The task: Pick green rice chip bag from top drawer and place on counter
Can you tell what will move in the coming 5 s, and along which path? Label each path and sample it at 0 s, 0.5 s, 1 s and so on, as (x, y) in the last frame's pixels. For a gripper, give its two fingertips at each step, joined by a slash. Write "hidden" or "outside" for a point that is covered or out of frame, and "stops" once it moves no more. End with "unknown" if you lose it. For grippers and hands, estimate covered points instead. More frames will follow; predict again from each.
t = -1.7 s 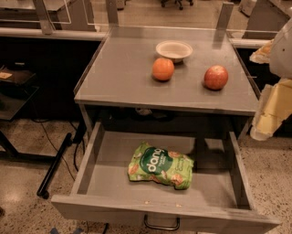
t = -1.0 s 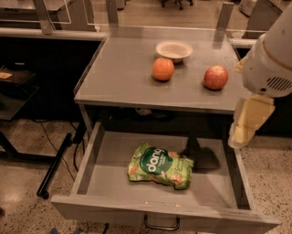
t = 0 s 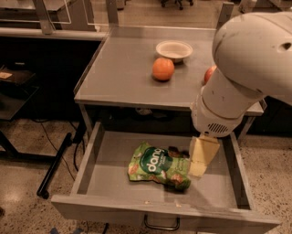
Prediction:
robot gripper: (194, 176)/(193, 108) (186, 181)/(187, 118) (177, 186)/(181, 129) (173, 189)/(178, 138) (176, 194)/(182, 144) (173, 192)/(179, 145) (170, 190)/(175, 147) (168, 191)/(173, 150) (165, 193)/(171, 153) (163, 196)/(170, 156) (163, 192)/(169, 160)

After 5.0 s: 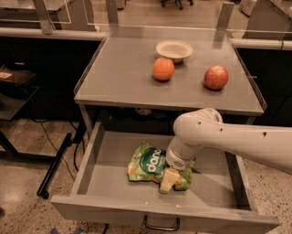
green rice chip bag: (161, 167) (160, 167) (160, 167) (160, 165) (159, 155) (160, 150) (155, 143) (150, 138) (148, 135) (140, 122) (132, 100)
robot gripper: (163, 192)/(169, 160) (164, 187)/(169, 169) (165, 184)/(168, 173) (166, 179)/(168, 170) (166, 168)/(169, 160) (167, 162)/(170, 154) (162, 156)/(165, 148) (156, 151)/(159, 143) (155, 149)/(158, 141) (146, 135)/(149, 127) (137, 114)/(141, 106)

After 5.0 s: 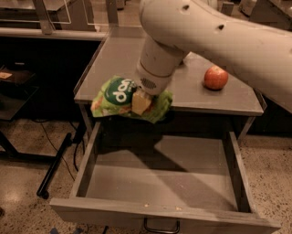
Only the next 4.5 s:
green rice chip bag: (132, 100) (130, 99) (120, 93) (105, 81) (99, 71) (102, 66) (112, 67) (113, 68) stops
robot gripper: (137, 114)/(141, 106) (135, 112)/(138, 105) (124, 106)/(127, 99) (109, 92)/(112, 86) (103, 82)/(107, 76) (105, 76)/(108, 70) (113, 75)/(116, 69) (115, 76)/(118, 71) (116, 77)/(119, 70) (116, 78)/(119, 69)

